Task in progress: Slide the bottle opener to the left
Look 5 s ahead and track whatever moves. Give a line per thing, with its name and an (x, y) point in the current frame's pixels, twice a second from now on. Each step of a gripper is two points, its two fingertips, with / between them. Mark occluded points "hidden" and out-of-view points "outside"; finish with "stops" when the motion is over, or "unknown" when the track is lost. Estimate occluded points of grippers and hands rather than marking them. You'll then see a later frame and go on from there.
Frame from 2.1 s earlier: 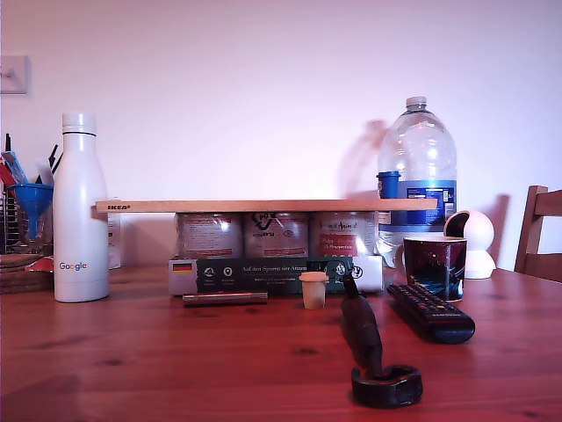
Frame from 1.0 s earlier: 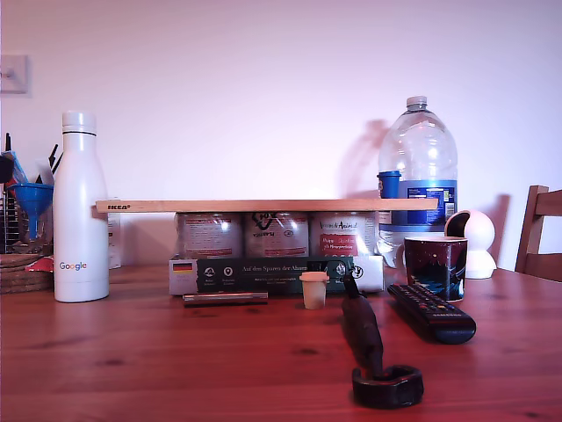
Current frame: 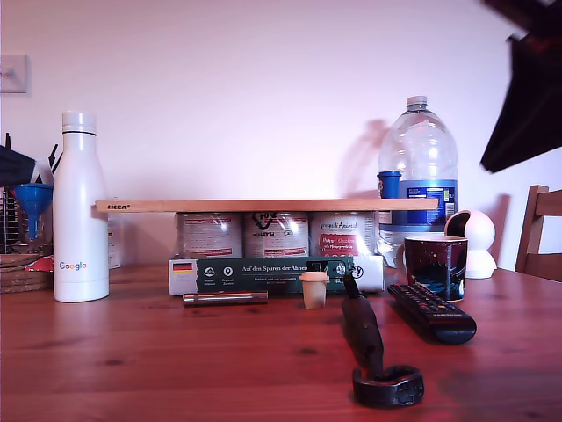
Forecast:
dark-handled bottle opener: (373, 351) (373, 351) (373, 351) (373, 351) (373, 351) (373, 351) (373, 351) (373, 351) (366, 351) (357, 350) (348, 349)
right gripper: (482, 164)/(490, 171) (437, 201)/(447, 205) (421, 249)/(431, 251) (415, 282)/(424, 284) (413, 287)/(422, 289) (404, 284)/(413, 287) (400, 327)/(408, 330) (383, 324)/(392, 325) (371, 329)/(380, 330) (363, 330)/(373, 331) (350, 338)/(360, 340)

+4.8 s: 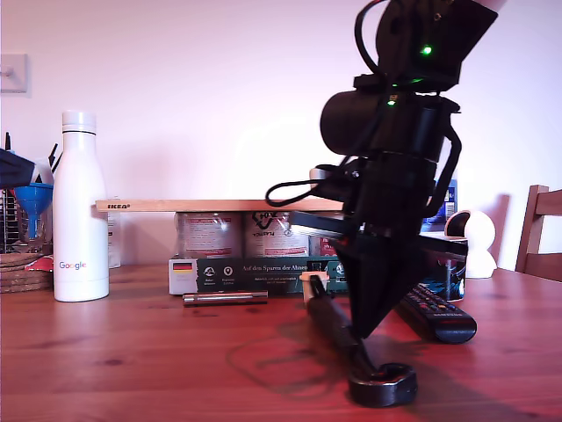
dark-handled bottle opener: (354, 350) (339, 349) (329, 348) (323, 348) (303, 352) (268, 355) (230, 359) (199, 362) (172, 365) (142, 367) (96, 364)
right gripper: (355, 336)/(364, 338) (343, 342)/(353, 345) (343, 351)/(353, 353) (342, 361)/(353, 364) (318, 368)/(329, 371) (287, 369)/(297, 371) (256, 368)/(265, 370) (224, 375)/(234, 378) (190, 385)/(200, 388) (151, 389)/(162, 393) (84, 389)/(93, 395)

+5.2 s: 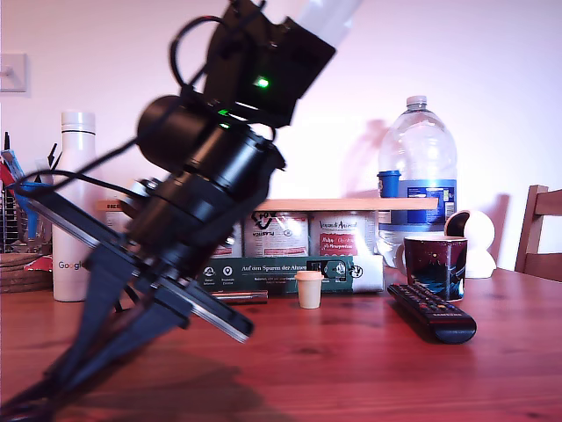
dark-handled bottle opener: (72, 362) (69, 348) stops
right gripper: (47, 386)/(56, 394) (15, 370)/(23, 378) (61, 302)/(68, 309) (118, 217)/(126, 222) (176, 131)/(183, 135) (218, 134)/(225, 141) (296, 216)/(302, 222) (387, 197)/(393, 203) (478, 178)/(483, 185) (533, 167)/(537, 173) outside

